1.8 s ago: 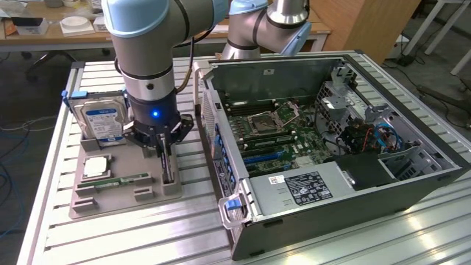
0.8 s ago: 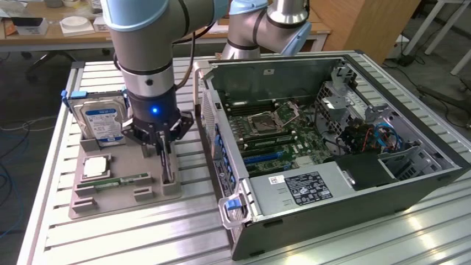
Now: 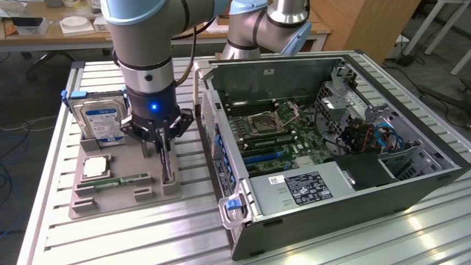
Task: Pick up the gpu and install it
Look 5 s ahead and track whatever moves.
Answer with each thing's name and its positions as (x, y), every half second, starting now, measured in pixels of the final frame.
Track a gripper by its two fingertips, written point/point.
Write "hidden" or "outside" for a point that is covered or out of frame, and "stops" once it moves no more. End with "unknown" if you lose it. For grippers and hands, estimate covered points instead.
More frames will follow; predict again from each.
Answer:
graphics card: (165, 149) (164, 148) (164, 147) (164, 145) (163, 144) (163, 143) (163, 142) stops
black two-finger gripper: (158, 152)/(169, 149) (158, 150)/(169, 148) (158, 149)/(169, 146) (157, 147)/(169, 145) (157, 146)/(169, 144) (157, 145)/(169, 143) (156, 144)/(169, 142) (156, 144)/(168, 142) stops

